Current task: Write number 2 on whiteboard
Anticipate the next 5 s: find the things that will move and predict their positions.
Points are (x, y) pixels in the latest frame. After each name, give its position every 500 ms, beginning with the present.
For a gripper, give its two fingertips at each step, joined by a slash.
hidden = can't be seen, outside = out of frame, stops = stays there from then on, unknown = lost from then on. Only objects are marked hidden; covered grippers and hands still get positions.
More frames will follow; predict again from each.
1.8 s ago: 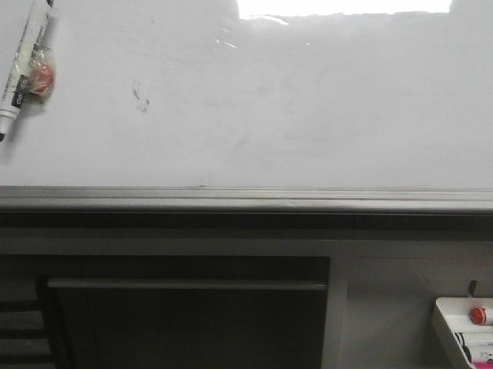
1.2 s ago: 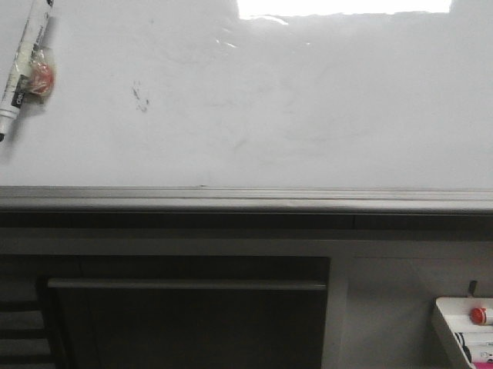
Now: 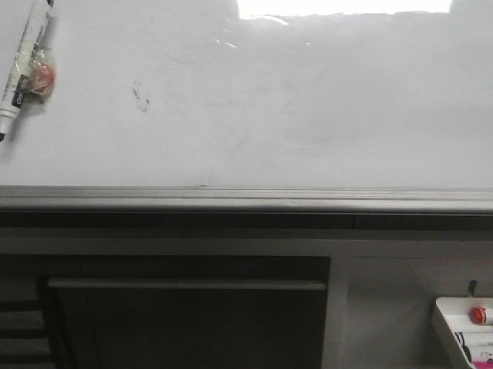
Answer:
black marker with taped red magnet: (25, 65) (25, 65) (25, 65) (25, 65) (25, 65) (25, 65) (33, 58) (46, 47) (59, 35) (104, 35) (149, 34)
left gripper: outside outside outside outside outside (45, 106)/(37, 55) (40, 101)/(34, 56) (32, 94)/(28, 57) (25, 86)/(23, 58) (71, 90)/(69, 54) (118, 93)/(114, 51)

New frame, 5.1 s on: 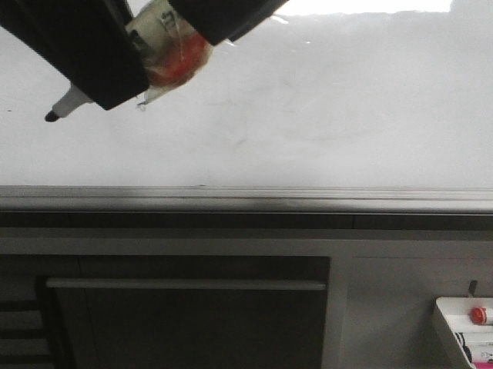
black marker with taped red magnet: (158, 34) (160, 34) (176, 35) hidden (445, 9) (370, 5) (282, 16) (270, 38) (287, 64) (307, 89) (256, 23)
left gripper: (127, 94)/(123, 50) (129, 94)/(126, 50) (123, 88)/(131, 42) outside outside outside outside outside outside outside outside
right gripper: (196, 25)/(230, 35) (197, 19)/(220, 31) (212, 17)/(231, 31) outside outside outside (287, 2)/(304, 13) (285, 22)/(305, 32) (299, 48)/(320, 58) (318, 73)/(339, 84) outside

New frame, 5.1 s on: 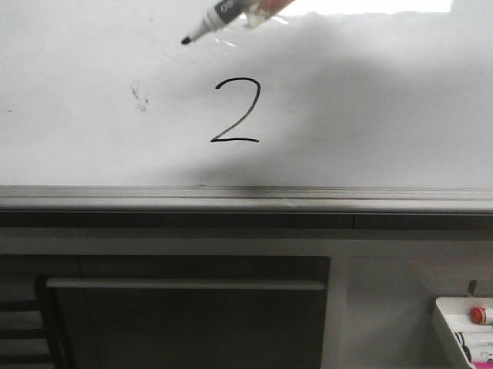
black marker with taped red magnet: (243, 5) hidden hidden hidden hidden hidden (1, 16) (3, 50) stops

